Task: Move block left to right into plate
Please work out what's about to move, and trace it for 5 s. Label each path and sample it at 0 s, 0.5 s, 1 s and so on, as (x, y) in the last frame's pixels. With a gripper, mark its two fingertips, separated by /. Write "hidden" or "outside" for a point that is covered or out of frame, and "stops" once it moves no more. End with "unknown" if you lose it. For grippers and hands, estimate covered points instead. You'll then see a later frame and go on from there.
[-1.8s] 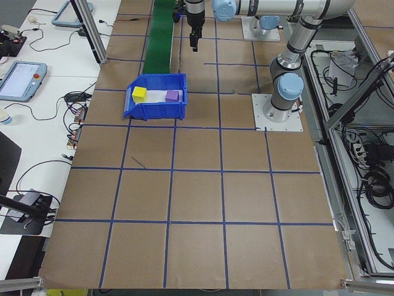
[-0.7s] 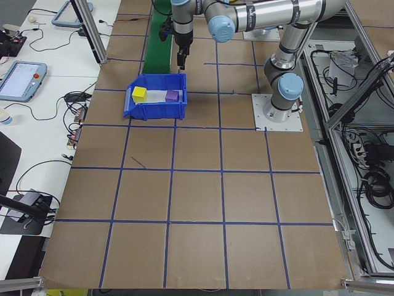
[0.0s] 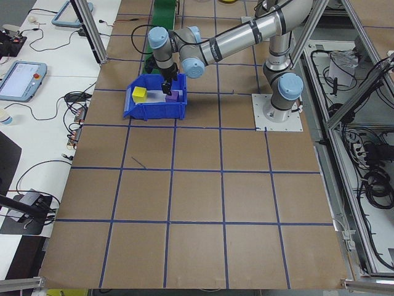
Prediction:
purple block: (172, 96) (172, 96) (170, 95) (167, 93) (164, 78) (161, 61) (159, 55) (159, 57) (158, 58) hidden hidden
right gripper: (169, 95)/(165, 91) (167, 101)/(167, 96) (164, 99)/(166, 94) (162, 97)/(165, 92) (159, 81)/(163, 76) (157, 64)/(160, 59) (153, 60)/(157, 55) (150, 65)/(152, 61) (146, 74)/(148, 69) (144, 88)/(144, 82) (143, 98)/(142, 92)

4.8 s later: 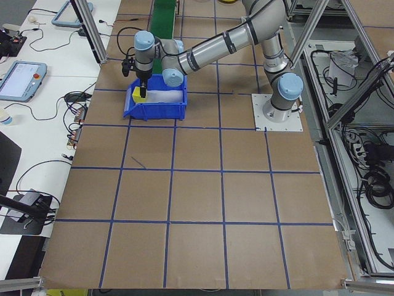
purple block: hidden hidden (159, 41) hidden hidden hidden hidden hidden (162, 22) (162, 19) (163, 16)
yellow block: (139, 94) (139, 94) (139, 94) (141, 85) (144, 72) (147, 59) (150, 57) (152, 57) (154, 55) (155, 51) (155, 48)
right gripper: (143, 97)/(142, 91) (142, 99)/(142, 92) (141, 101)/(141, 93) (143, 91)/(143, 83) (145, 77)/(146, 70) (148, 64)/(149, 57) (159, 59)/(159, 53) (170, 56)/(169, 50) (181, 53)/(180, 48) (190, 50)/(188, 46) (189, 50)/(187, 46)

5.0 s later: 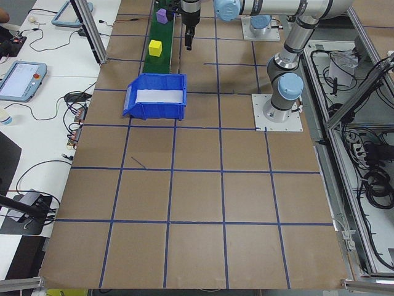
purple block: (163, 16) (163, 13) (163, 10) (164, 8) hidden hidden hidden hidden hidden hidden hidden
yellow block: (155, 48) (156, 45) (156, 41) (156, 38) (157, 34) (158, 31) (158, 28) (159, 24) (159, 21) (160, 18) (160, 15)
right gripper: (189, 50)/(187, 46) (188, 50)/(186, 45) (186, 49)/(185, 44) (185, 49)/(184, 44) (186, 52)/(185, 48) (185, 55)/(184, 50) (184, 56)/(183, 51) (185, 56)/(184, 51) (186, 54)/(186, 49) stops

